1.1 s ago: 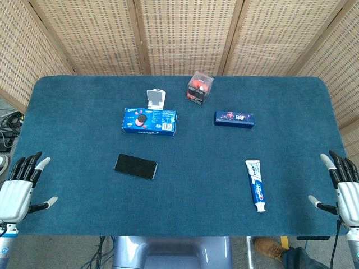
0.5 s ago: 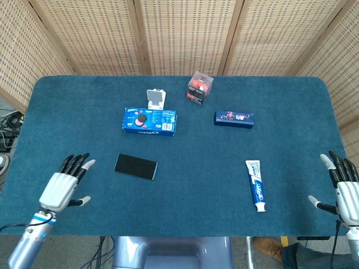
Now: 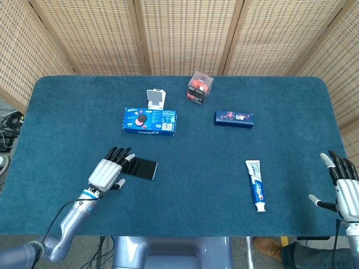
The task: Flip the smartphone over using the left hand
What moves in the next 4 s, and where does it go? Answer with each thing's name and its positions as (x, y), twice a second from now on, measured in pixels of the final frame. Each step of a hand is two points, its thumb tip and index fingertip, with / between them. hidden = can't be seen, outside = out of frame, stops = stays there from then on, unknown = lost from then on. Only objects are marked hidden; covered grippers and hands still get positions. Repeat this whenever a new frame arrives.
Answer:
smartphone with light blue back: (136, 166) (136, 166) (136, 167) (135, 168) (134, 168) (139, 165) (145, 159) (150, 156) (150, 156)
left robot hand: (124, 180)/(134, 155) (131, 175)/(140, 152) (131, 176)/(141, 155) (130, 175)/(139, 158) (130, 172)/(136, 162) (134, 169)/(142, 157) (143, 162)/(154, 142) (124, 162)/(129, 131) (87, 166)/(85, 128)

